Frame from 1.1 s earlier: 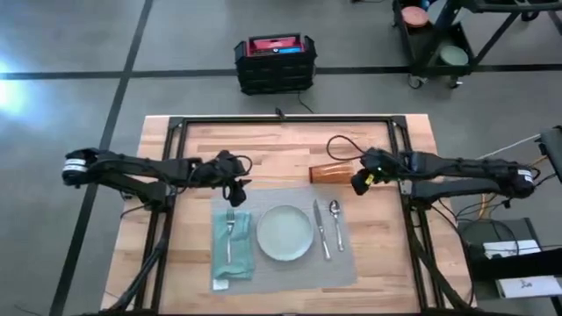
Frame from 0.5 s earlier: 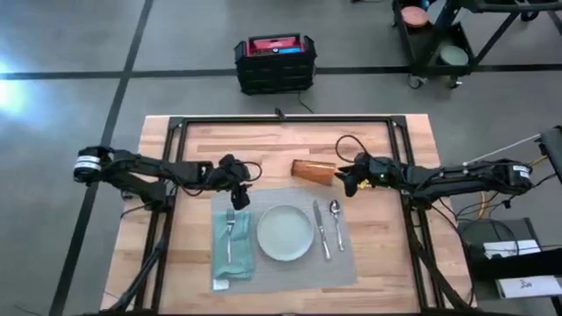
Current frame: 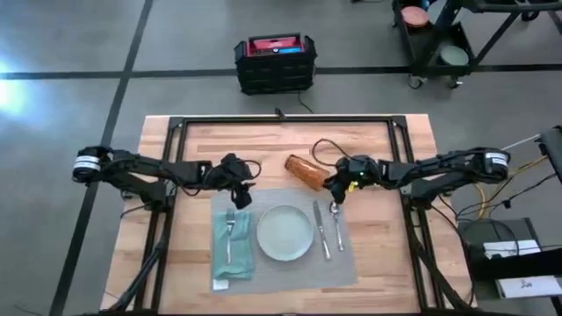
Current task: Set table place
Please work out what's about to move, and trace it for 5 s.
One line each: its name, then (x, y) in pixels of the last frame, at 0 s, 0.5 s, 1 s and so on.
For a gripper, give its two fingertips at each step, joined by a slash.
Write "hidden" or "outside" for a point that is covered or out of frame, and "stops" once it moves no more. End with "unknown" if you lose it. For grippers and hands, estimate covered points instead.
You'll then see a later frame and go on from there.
amber drinking glass: (307, 172) (307, 172) (313, 168) (319, 164) (342, 156) hidden hidden hidden (342, 159) stops
left gripper: (256, 183)/(253, 185) (256, 183)/(253, 185) (256, 183)/(253, 185) (256, 183)/(253, 185) (256, 183)/(253, 185) (256, 183)/(253, 185) (247, 189)/(243, 192) (232, 197)/(227, 203) (216, 207)/(210, 214) (216, 205)/(211, 209) (215, 203)/(212, 205)
right gripper: (322, 183)/(322, 186) (320, 174)/(314, 185) (321, 166)/(317, 179) (321, 158)/(319, 173) (347, 149)/(339, 165) (350, 150)/(340, 166) (346, 158)/(338, 172) (342, 167)/(338, 181) (341, 185)/(340, 197) (341, 195)/(341, 202) (341, 203)/(342, 206)

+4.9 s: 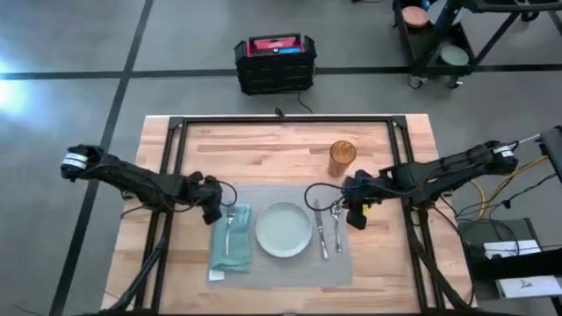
left gripper: (215, 203)/(212, 205) (221, 194)/(219, 200) (224, 179)/(223, 182) (221, 180)/(220, 182) (220, 184)/(219, 185) (221, 187)/(220, 188) (222, 190)/(221, 192) (225, 192)/(224, 194) (227, 193)/(226, 195) stops
right gripper: (341, 203)/(342, 206) (336, 194)/(335, 201) (347, 183)/(347, 187) (354, 184)/(354, 186) stops

